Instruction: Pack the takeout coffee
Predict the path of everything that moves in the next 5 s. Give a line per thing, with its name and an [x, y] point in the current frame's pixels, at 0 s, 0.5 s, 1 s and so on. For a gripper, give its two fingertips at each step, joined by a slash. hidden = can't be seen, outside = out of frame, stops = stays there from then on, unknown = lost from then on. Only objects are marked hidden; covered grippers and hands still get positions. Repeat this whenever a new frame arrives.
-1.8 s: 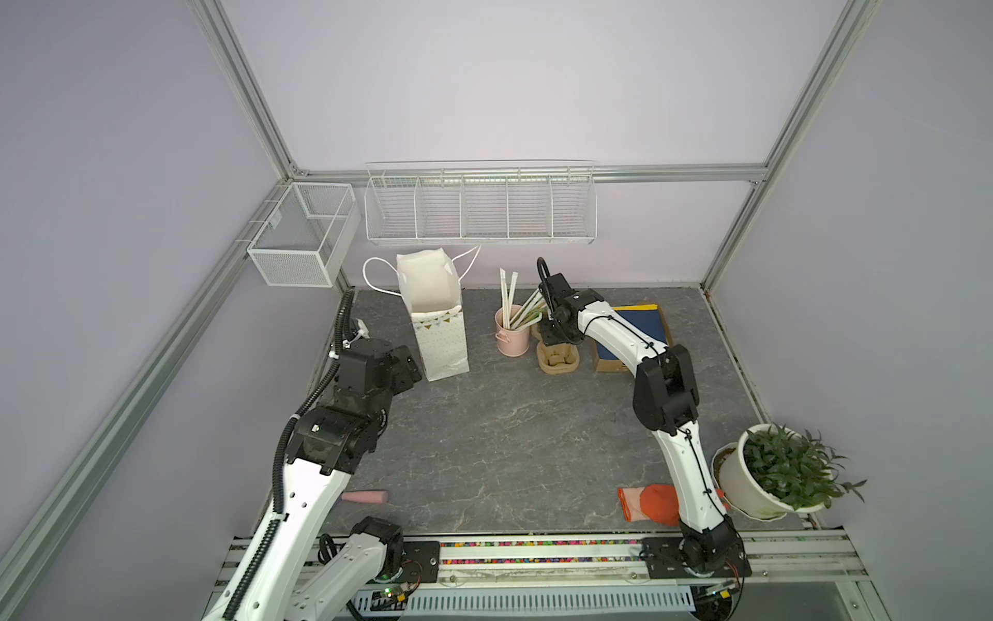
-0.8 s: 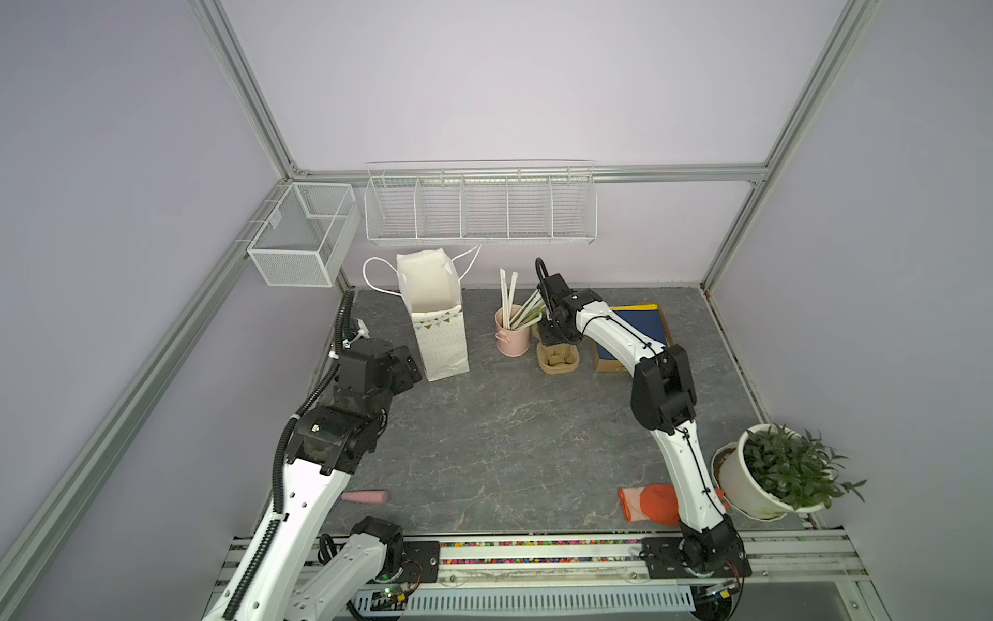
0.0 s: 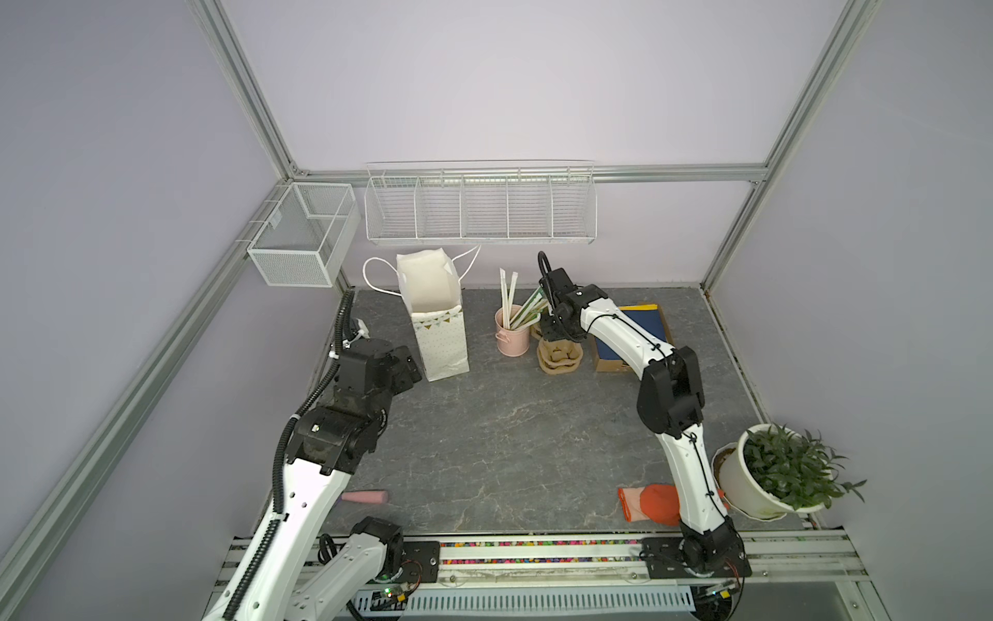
white paper bag: [434, 314] [434, 314] [434, 314] [434, 314] [434, 314] [434, 314] [434, 314] [434, 314] [440, 321] [477, 350] [512, 400]
brown pulp cup carrier: [557, 335] [570, 337] [582, 371] [594, 405] [600, 424] stops
robot's left gripper: [366, 368]/[406, 351] [364, 368]/[404, 351] [367, 364]/[407, 347] [370, 345]/[409, 325] [370, 352]/[409, 333] [372, 332]/[403, 307] [386, 320]/[410, 302] [398, 309]/[406, 303] [413, 313]/[414, 312] [440, 361]/[442, 361] [472, 401]/[473, 401]
robot's right gripper: [549, 333]/[560, 331] [562, 324]/[574, 322] [590, 324]/[602, 323] [607, 331]/[621, 329] [608, 389]/[626, 387] [592, 408]/[625, 402] [594, 406]/[629, 399] [592, 409]/[627, 401] [595, 404]/[631, 395] [598, 401]/[633, 390] [608, 403]/[645, 392]

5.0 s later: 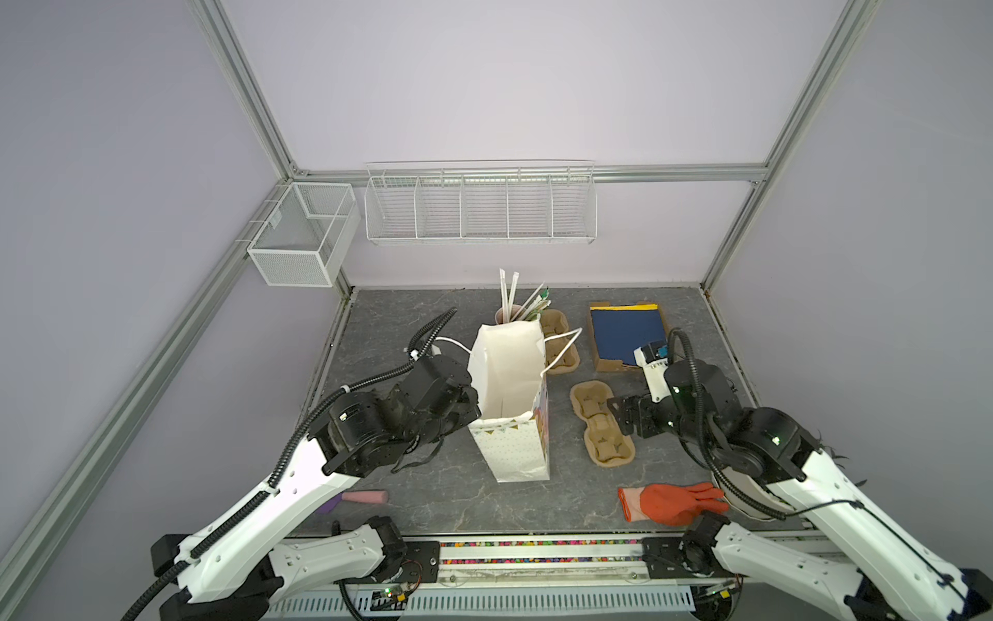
white paper bag: [511, 399] [526, 416] [533, 416] [541, 416] [541, 416] [541, 416] [541, 416] [541, 416] [546, 417] [554, 418] [555, 418]
robot's left gripper: [471, 400]/[472, 399] [488, 414]/[489, 414] [500, 411]/[501, 410] [501, 408]/[511, 403] [471, 386]/[492, 377] [434, 406]/[463, 399] [455, 444]/[477, 438] [470, 448]/[491, 442] [486, 465]/[504, 458] [499, 463]/[517, 456] [463, 414]/[483, 408]
robot's right gripper: [608, 403]/[645, 392] [610, 408]/[647, 397] [612, 418]/[649, 408] [614, 421]/[651, 415] [609, 418]/[645, 413] [597, 430]/[634, 426] [597, 426]/[627, 423] [605, 426]/[636, 424] [600, 438]/[628, 437] [596, 435]/[619, 432] [597, 427]/[619, 424]

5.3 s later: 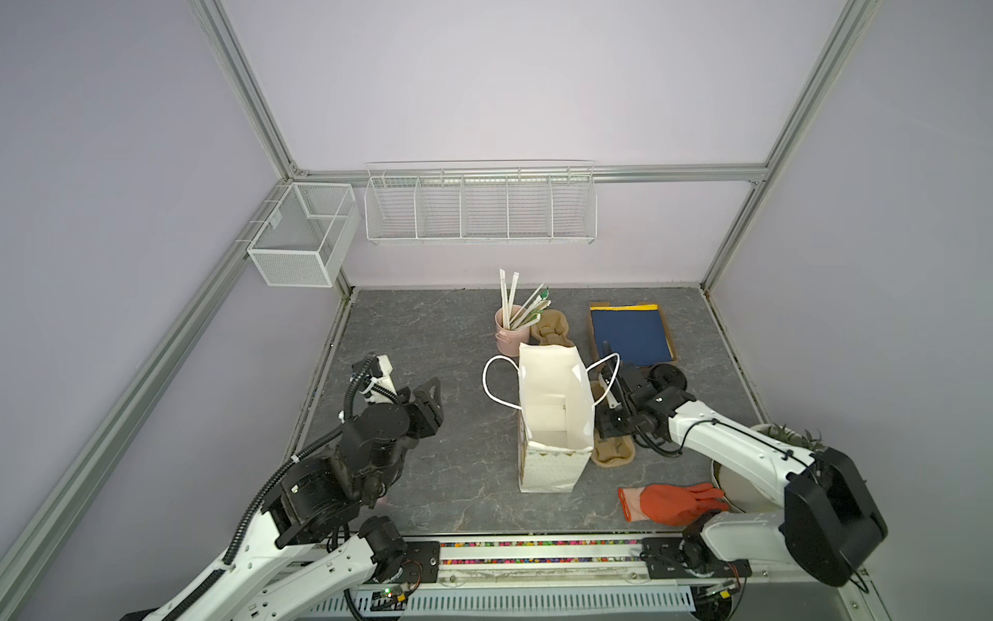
white paper bag: [555, 418] [555, 418] [555, 418] [555, 418] [555, 418] [555, 418] [555, 418] [561, 417] [571, 415] stops
brown pulp cup carrier: [607, 424] [607, 424] [607, 424] [607, 424] [613, 421] [629, 410] [650, 392] [668, 378] [679, 364] [675, 356] [646, 391]
robot's left gripper: [410, 389]/[437, 381] [400, 394]/[429, 388] [401, 396]/[430, 389] [418, 405]/[446, 399] [448, 420]/[471, 413] [471, 451]/[491, 443] [485, 468]/[504, 458] [503, 471]/[521, 463] [517, 466]/[535, 458] [514, 438]/[533, 433] [437, 384]/[464, 380]
robot's right gripper: [595, 423]/[614, 420] [594, 425]/[611, 421] [594, 424]/[607, 421] [594, 423]/[605, 421] [604, 422]/[614, 421] [621, 408]/[632, 406] [643, 390]/[655, 390] [663, 377]/[676, 376] [670, 363]/[684, 362] [674, 353]/[688, 351] [637, 350]/[650, 346]

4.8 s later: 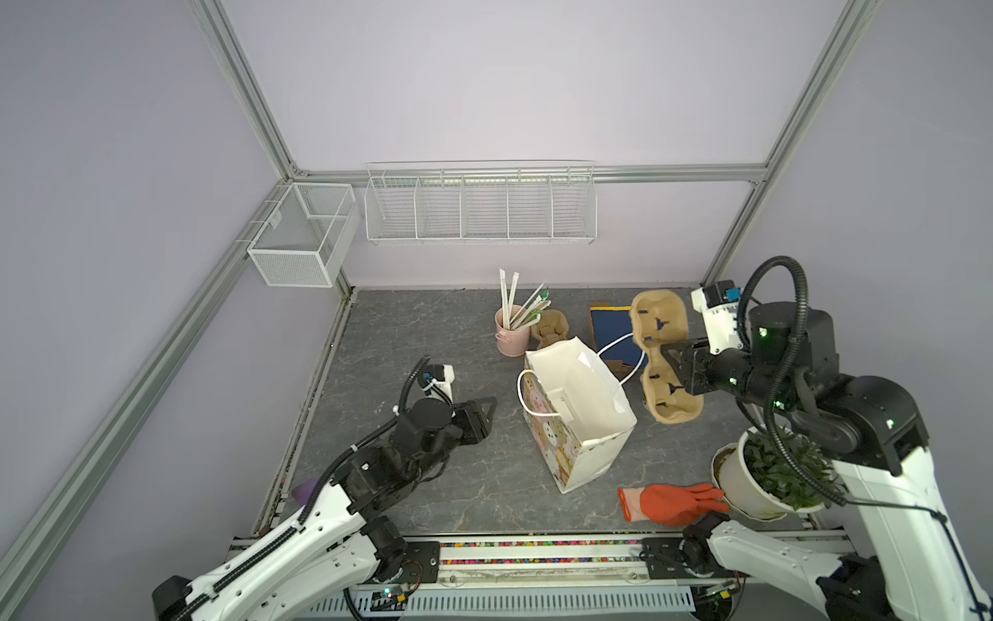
brown pulp cup carrier: [666, 356] [623, 431] [622, 436] [622, 436] [622, 436] [622, 436] [622, 436] [622, 436] [637, 432] [654, 424] [674, 400]
robot's left gripper: [471, 404]/[494, 400] [417, 387]/[446, 384] [402, 386]/[434, 383] [401, 386]/[432, 383] [400, 386]/[432, 384] [401, 387]/[432, 384] [402, 387]/[433, 384] [403, 386]/[434, 385] [404, 386]/[435, 385] [425, 384]/[453, 386] [467, 379]/[487, 390]
robot's right gripper: [660, 348]/[675, 345] [653, 363]/[674, 358] [648, 430]/[677, 427] [642, 445]/[676, 450] [628, 438]/[664, 451] [625, 437]/[659, 454] [624, 435]/[656, 453] [630, 436]/[657, 452] [646, 433]/[672, 450] [669, 429]/[696, 447] [701, 411]/[730, 430]

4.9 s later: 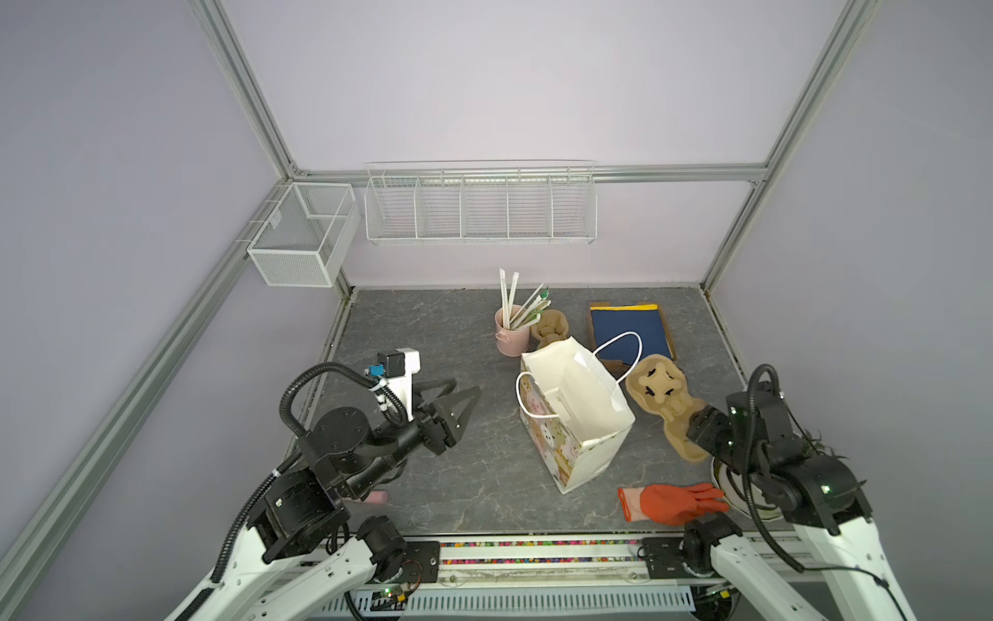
brown pulp cup carrier: [672, 407] [681, 371] [580, 368] [488, 379] [464, 408] [467, 449] [443, 468] stops
robot's left gripper: [457, 380]/[480, 389] [484, 381]/[502, 395] [420, 380]/[444, 387] [400, 394]/[425, 395] [396, 418]/[417, 424] [406, 417]/[426, 424] [417, 422]/[437, 426] [402, 431]/[430, 419] [420, 468]/[441, 444] [424, 485]/[440, 453] [427, 497]/[440, 462]
robot's right gripper: [693, 416]/[722, 436] [708, 388]/[735, 403] [641, 346]/[658, 352] [510, 383]/[535, 377] [489, 390]/[515, 383] [479, 396]/[505, 388] [465, 414]/[491, 405] [482, 401]/[514, 384] [517, 382]/[554, 358] [545, 384]/[582, 357] [553, 390]/[590, 361]

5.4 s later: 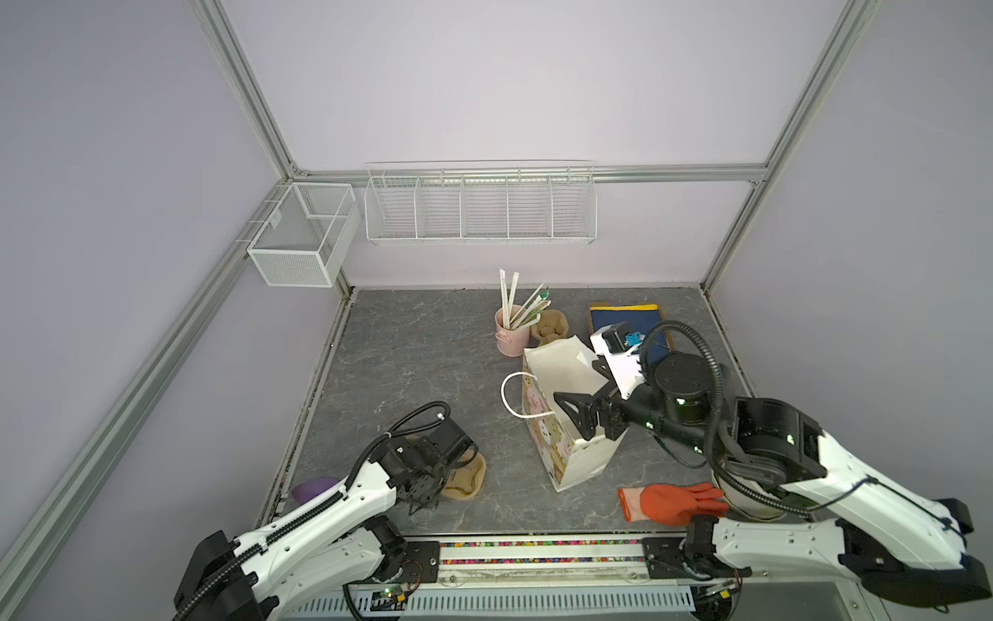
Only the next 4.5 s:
robot's left gripper: [430, 493]/[443, 459] [430, 488]/[442, 454] [427, 488]/[440, 455] [424, 476]/[441, 447] [423, 461]/[442, 432] [414, 493]/[430, 463] [406, 485]/[423, 456] [407, 479]/[423, 451] [409, 496]/[424, 467] [408, 479]/[423, 451]

